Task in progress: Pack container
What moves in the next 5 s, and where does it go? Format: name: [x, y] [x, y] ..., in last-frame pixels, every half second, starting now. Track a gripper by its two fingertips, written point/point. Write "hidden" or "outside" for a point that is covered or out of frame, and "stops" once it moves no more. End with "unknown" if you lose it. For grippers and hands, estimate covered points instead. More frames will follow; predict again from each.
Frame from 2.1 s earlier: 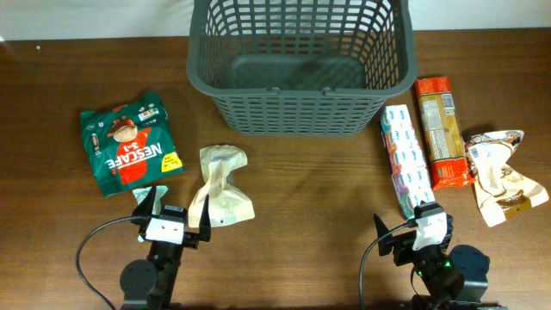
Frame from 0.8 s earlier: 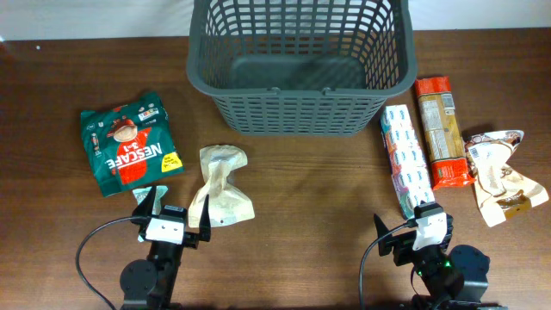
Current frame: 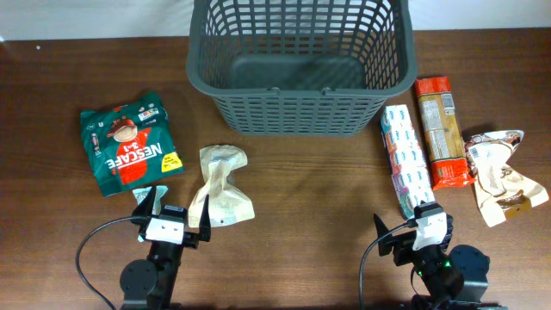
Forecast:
robot's left gripper: [159, 186]/[206, 195] [168, 184]/[211, 193] [175, 114]/[219, 130] [177, 102]/[222, 120] [151, 103]/[202, 118] [128, 107]/[184, 117] [127, 107]/[183, 117] [130, 105]/[184, 114] [127, 105]/[182, 113] [127, 105]/[182, 113] [133, 105]/[185, 113]
robot's right gripper: [376, 216]/[418, 203] [375, 206]/[416, 196] [386, 162]/[430, 150] [425, 180]/[482, 173] [466, 175]/[525, 187] [458, 162]/[500, 176] [450, 151]/[488, 153] [397, 154]/[436, 141] [407, 158]/[448, 152] [400, 165]/[438, 160] [397, 165]/[435, 160]

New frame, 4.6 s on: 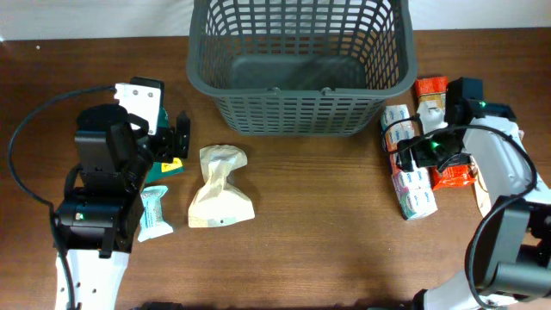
multicolour tissue multipack: [408, 162] [408, 162] [408, 162] [410, 156] [411, 149] [435, 111] [465, 39] [435, 7] [379, 6] [345, 27] [317, 62]
robot's left gripper: [127, 105]/[182, 113] [133, 105]/[186, 113] [129, 89]/[183, 97] [129, 88]/[183, 96] [129, 88]/[183, 96] [129, 88]/[183, 96] [127, 81]/[182, 89] [126, 80]/[182, 88] [116, 92]/[175, 100] [108, 110]/[170, 117] [110, 113]/[171, 121]
robot's right gripper: [399, 165]/[437, 161] [396, 168]/[434, 165] [389, 178]/[425, 176] [400, 178]/[409, 177] [403, 177]/[406, 177] [423, 137]/[427, 137] [480, 44]/[485, 43] outside outside [341, 35]/[344, 34] [331, 63]/[346, 47]

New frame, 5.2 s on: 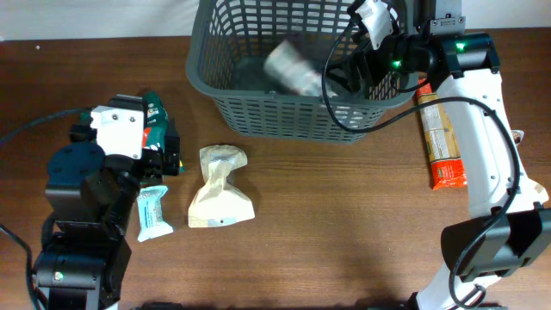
orange spaghetti packet: [443, 133] [443, 133] [443, 133] [443, 133] [443, 133] [443, 133] [443, 132] [444, 129] [446, 126] [476, 74] [470, 16]
robot's left gripper: [110, 113]/[171, 121] [110, 113]/[171, 121] [110, 113]/[171, 121] [111, 116]/[171, 124] [116, 117]/[174, 125] [122, 117]/[179, 126] stops
robot's right gripper: [324, 69]/[351, 39] [339, 6]/outside [502, 35]/outside [474, 100]/[522, 100] [433, 109]/[472, 103] [432, 115]/[469, 108] [424, 126]/[459, 119] [425, 126]/[448, 123] [437, 119]/[441, 118] [464, 71]/[468, 70] outside

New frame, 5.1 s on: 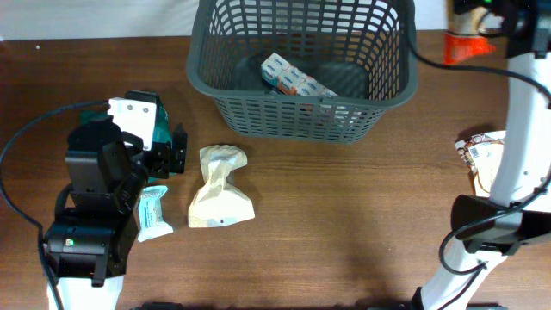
orange spaghetti packet: [467, 5] [373, 18] [331, 59] [306, 96] [297, 102] [294, 105] stops
cream and brown printed pouch: [498, 177] [498, 177] [498, 177] [498, 177] [498, 177] [498, 177] [498, 177] [498, 177] [498, 177] [474, 171] [479, 166]
robot's left gripper: [122, 117]/[179, 126] [124, 124]/[180, 132] [124, 124]/[180, 133] [124, 124]/[180, 133] [124, 124]/[180, 133] [124, 124]/[180, 133] [124, 124]/[180, 133] [125, 124]/[180, 133] [135, 123]/[186, 132] stops
robot's right gripper: outside outside [323, 29]/[326, 23] [314, 47]/outside outside [500, 60]/outside [477, 125]/[519, 138] [481, 137]/[523, 135] [484, 172]/[523, 175] [454, 164]/[490, 161] [471, 158]/[472, 158]

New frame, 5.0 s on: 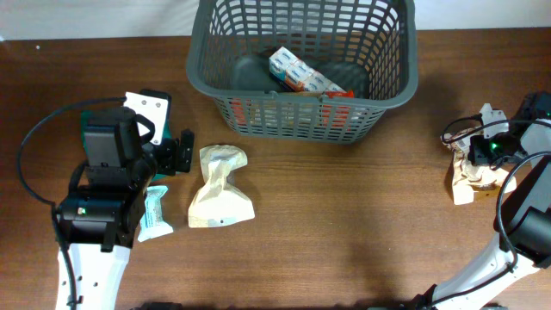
cream and brown printed pouch: [479, 166] [479, 155] [512, 38] [383, 5] [364, 35] [346, 65] [344, 74] [339, 85] stops
robot's left gripper: [135, 123]/[186, 132] [134, 122]/[186, 131] [134, 119]/[186, 128] [134, 119]/[186, 128] [134, 119]/[186, 128] [134, 119]/[186, 128] [134, 119]/[186, 128] [128, 110]/[181, 118] [105, 124]/[160, 127] [16, 176]/[66, 151] [37, 160]/[80, 142]
robot's right gripper: [471, 158]/[472, 158] [476, 142]/[477, 142] [521, 10]/[521, 10] outside [335, 51]/[335, 51] [339, 63]/[339, 63] [327, 74]/[360, 57] [330, 39]/[367, 17] [433, 6]/outside [460, 26]/[529, 22] [455, 30]/[522, 27]

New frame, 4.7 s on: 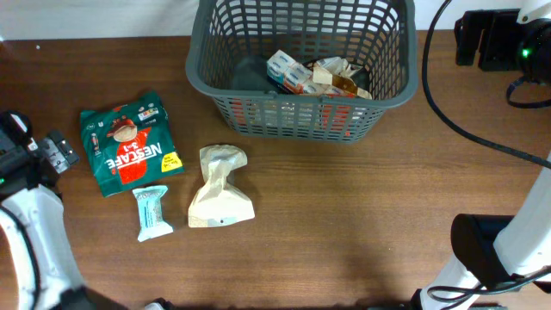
robot's left gripper: [9, 173]/[55, 148] [54, 154]/[95, 140] [72, 138]/[106, 124] [85, 171]/[105, 143] [89, 176]/[114, 154] [95, 173]/[119, 155] [94, 168]/[119, 151] [96, 163]/[120, 147] [100, 161]/[122, 145] [106, 158]/[123, 144] [118, 153]/[120, 150]
robot's right gripper: [457, 27]/[525, 24] [451, 30]/[517, 26] [438, 31]/[501, 26] [435, 31]/[497, 25] stops

